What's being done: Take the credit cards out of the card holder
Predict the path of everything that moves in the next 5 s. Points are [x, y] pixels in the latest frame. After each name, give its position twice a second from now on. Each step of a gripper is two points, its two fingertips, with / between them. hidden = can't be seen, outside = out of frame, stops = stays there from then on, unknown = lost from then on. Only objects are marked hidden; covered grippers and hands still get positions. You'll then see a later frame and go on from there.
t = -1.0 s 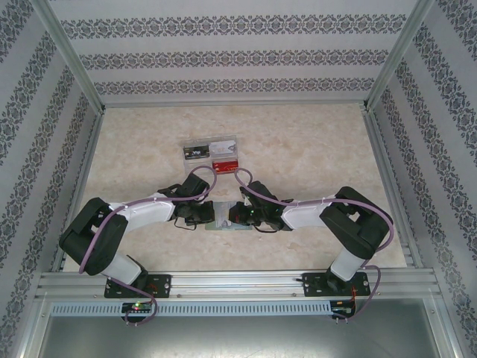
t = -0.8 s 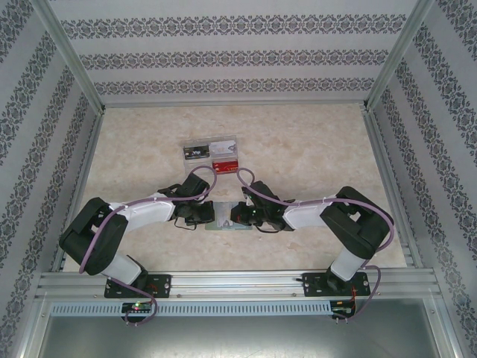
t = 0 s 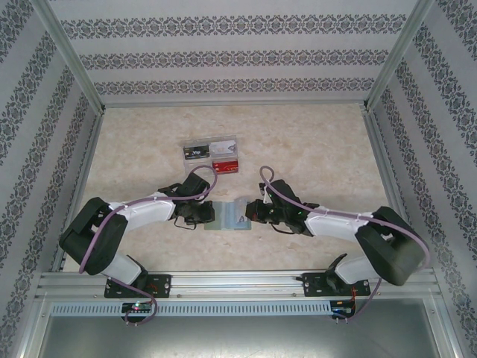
white credit card: [244, 211] [238, 189] [221, 158] hidden hidden hidden hidden hidden [223, 145] stops
green card holder: [227, 216] [212, 217] [207, 217] stops
robot's left gripper: [214, 219]/[216, 218] [201, 208]/[217, 206] [186, 208]/[210, 205] [170, 208]/[194, 203] [156, 211]/[180, 203] [154, 213]/[179, 205] [154, 214]/[179, 206] [154, 215]/[179, 207] [156, 216]/[181, 207] [157, 197]/[183, 188] [123, 176]/[150, 167]
robot's right gripper: [245, 209]/[246, 209] [242, 189]/[242, 189] [235, 166]/[235, 166] [228, 150]/[229, 150] [226, 151]/[226, 151] [229, 145]/[229, 144] [226, 146]/[226, 143] [228, 139]/[229, 129] [237, 143]/[249, 126] [275, 166]/[302, 156] [309, 166]/[337, 166]

